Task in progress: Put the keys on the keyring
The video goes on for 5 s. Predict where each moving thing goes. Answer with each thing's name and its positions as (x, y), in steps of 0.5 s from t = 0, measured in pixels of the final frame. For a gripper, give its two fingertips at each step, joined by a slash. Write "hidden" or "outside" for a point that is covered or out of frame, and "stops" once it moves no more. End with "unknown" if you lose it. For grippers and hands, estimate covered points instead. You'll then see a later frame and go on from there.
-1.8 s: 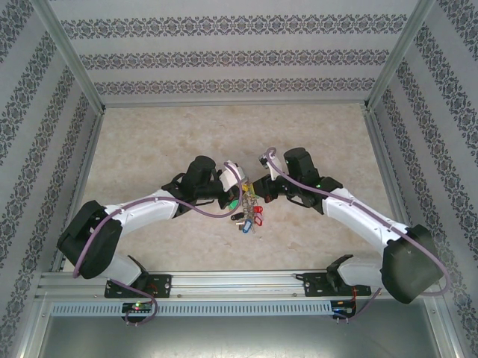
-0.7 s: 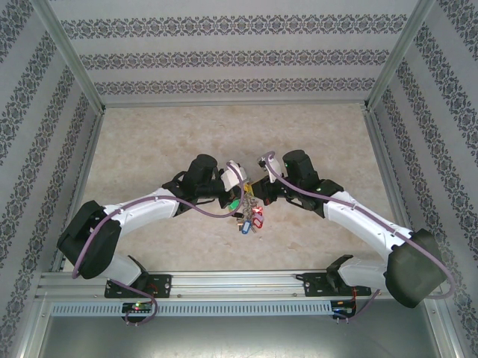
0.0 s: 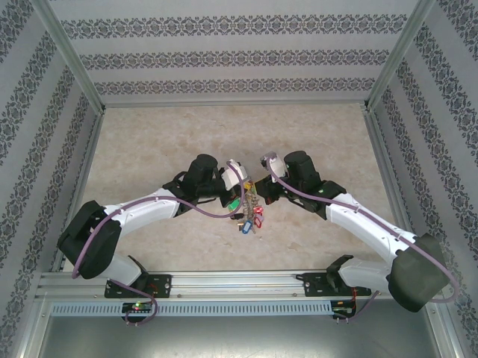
key with pale green tag: (254, 190) (255, 188) (256, 189) (255, 187) (254, 188) (255, 190) (255, 189) (258, 189) (259, 191) (261, 193) (264, 193)

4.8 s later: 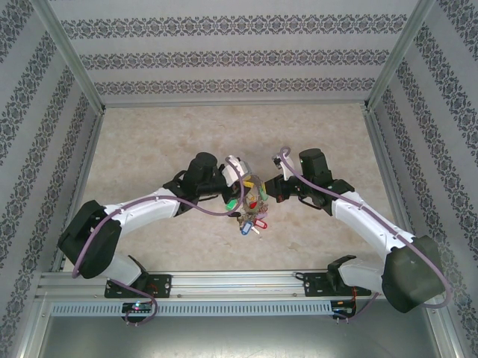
metal keyring disc with tagged keys: (252, 196) (252, 196) (252, 197) (252, 198) (255, 201) (257, 206) (256, 208) (255, 210) (255, 210) (254, 210) (250, 208)
key with pale green tag: (264, 193) (265, 194) (266, 195) (267, 196) (275, 206) (276, 218) (276, 225) stops
robot's left gripper: (250, 179)/(253, 185) (249, 177)/(252, 183) (244, 168)/(250, 174) (242, 162)/(249, 167) (230, 159)/(240, 164) (231, 168)/(241, 174) (222, 177)/(231, 185) (212, 188)/(231, 197) (216, 192)/(235, 196) stops
robot's right gripper: (262, 186)/(263, 186) (264, 186)/(264, 186) (264, 186)/(264, 186) (266, 187)/(266, 187) (276, 195)/(276, 195) (280, 209)/(280, 209) (283, 219)/(289, 220) (281, 210)/(290, 213) (274, 211)/(281, 214) (268, 214)/(273, 216) (268, 212)/(271, 214)

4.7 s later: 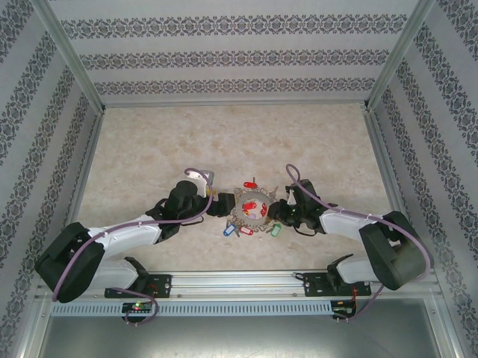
metal keyring disc with tagged keys: (252, 210) (249, 207) (259, 195) (256, 186) (249, 188) (242, 201) (242, 205) stops
key with pale green tag: (276, 230) (274, 227) (272, 207) (272, 197) (264, 194) (262, 210) (267, 213) stops
robot's left gripper: (216, 192)/(235, 196) (216, 192)/(235, 196) (205, 185)/(226, 187) (192, 186)/(214, 186) (192, 186)/(214, 186) (192, 186)/(214, 187) (184, 192)/(208, 193) (154, 178)/(182, 177) (134, 176)/(162, 172) (143, 168)/(170, 169) (141, 169)/(166, 169)
robot's right gripper: (268, 213)/(273, 215) (268, 209)/(268, 209) (273, 191)/(274, 191) (272, 182)/(273, 182) (265, 182)/(265, 182) (258, 199)/(259, 201) (285, 192)/(294, 197) (315, 176)/(339, 179) (321, 181)/(344, 183) (309, 170)/(330, 169) (308, 164)/(334, 164)

